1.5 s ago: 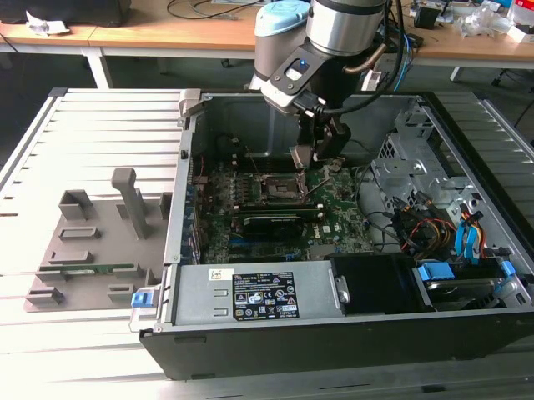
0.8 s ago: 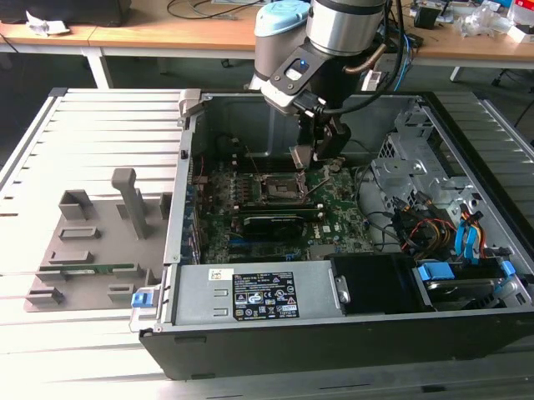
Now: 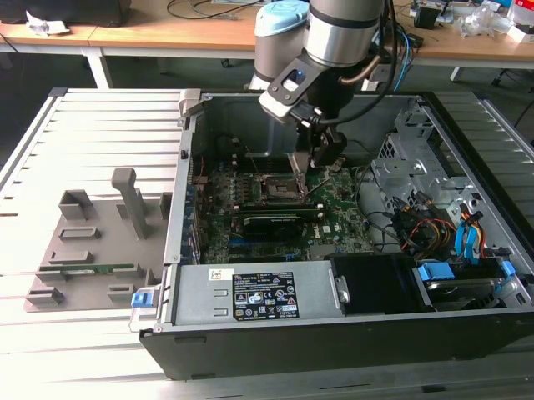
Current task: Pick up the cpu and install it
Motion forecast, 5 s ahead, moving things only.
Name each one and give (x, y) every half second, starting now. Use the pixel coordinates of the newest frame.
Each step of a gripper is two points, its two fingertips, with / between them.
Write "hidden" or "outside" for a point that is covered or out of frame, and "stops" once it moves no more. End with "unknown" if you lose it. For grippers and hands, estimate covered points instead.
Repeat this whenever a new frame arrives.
square silver CPU: (299, 163) (297, 165) (296, 167) (295, 168) (293, 169) (289, 172) (286, 175) (284, 178) (283, 180) (282, 182) (281, 185)
gripper: (311, 178)/(302, 158) (307, 181)/(299, 161) (303, 183)/(296, 163) (302, 184)/(296, 164) (301, 185)/(295, 166) (297, 186)/(293, 167) (292, 187)/(288, 168) (289, 191)/(285, 173) (286, 194)/(282, 175) (285, 195)/(281, 177) (284, 198)/(280, 180)

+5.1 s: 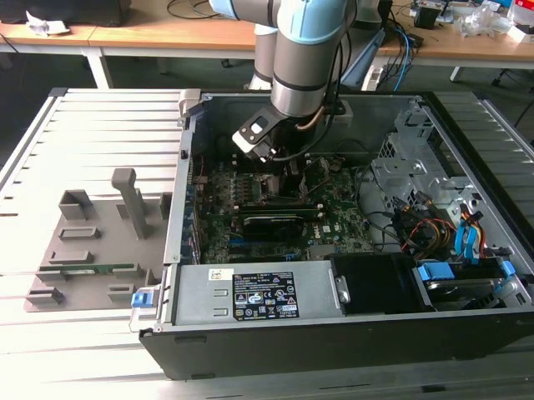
gripper: (283, 198)/(280, 180) (283, 200)/(279, 182) (283, 200)/(279, 182) (283, 201)/(279, 183) (283, 200)/(280, 183) (283, 200)/(280, 183) (283, 201)/(280, 181) (284, 195)/(280, 174) (283, 184)/(282, 177) (284, 168)/(284, 168) (285, 162)/(285, 162)

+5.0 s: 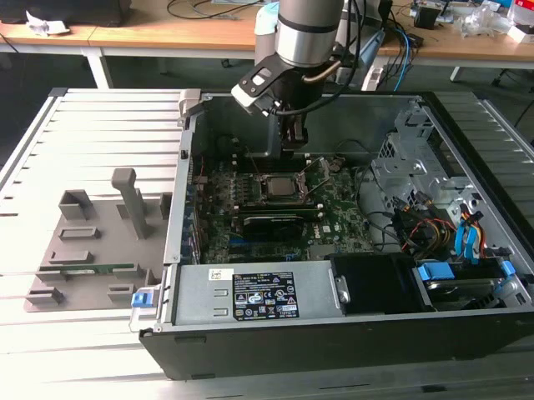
metal CPU socket retention plate: (315, 175) (315, 175) (315, 175) (315, 175) (315, 175) (314, 175) (313, 174) (303, 177) (291, 182) (282, 185) (282, 185)
gripper: (285, 162)/(285, 162) (285, 162)/(285, 162) (286, 162)/(285, 162) (304, 162)/(304, 161) (329, 163)/(329, 163) (338, 169)/(338, 168) (332, 170)/(332, 170) (320, 170)/(320, 170) (310, 171)/(310, 171) (307, 172)/(307, 171) (296, 176)/(296, 176)

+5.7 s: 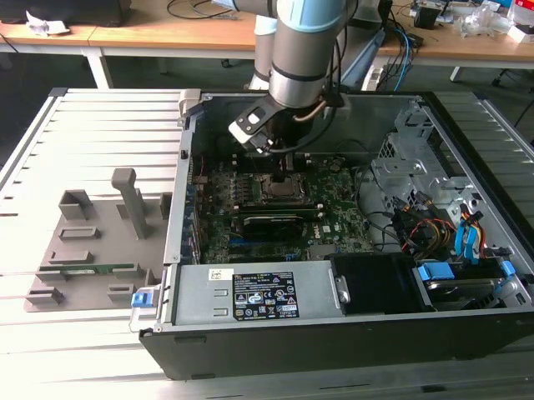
gripper: (280, 182)/(280, 182) (274, 186)/(274, 186) (272, 188)/(272, 188) (273, 189)/(273, 189) (278, 185)/(278, 185) (279, 182)/(279, 181) (279, 177)/(279, 177) (280, 167)/(280, 167) stops

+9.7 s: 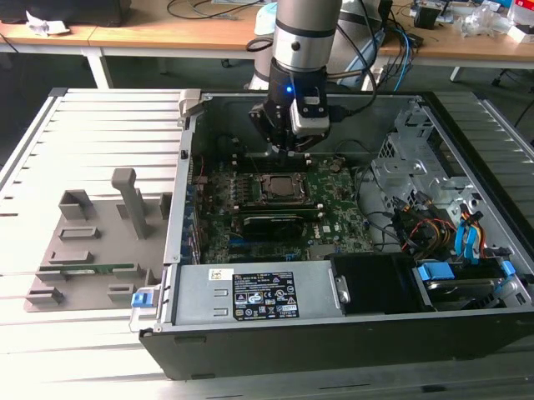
gripper: (282, 169)/(282, 169) (283, 169)/(283, 169) (283, 169)/(283, 169) (284, 168)/(283, 168) (283, 166)/(283, 166) (284, 166)/(284, 166) (286, 166)/(286, 166) (276, 167)/(276, 167) (260, 165)/(260, 165) (246, 165)/(246, 165) (242, 165)/(241, 165)

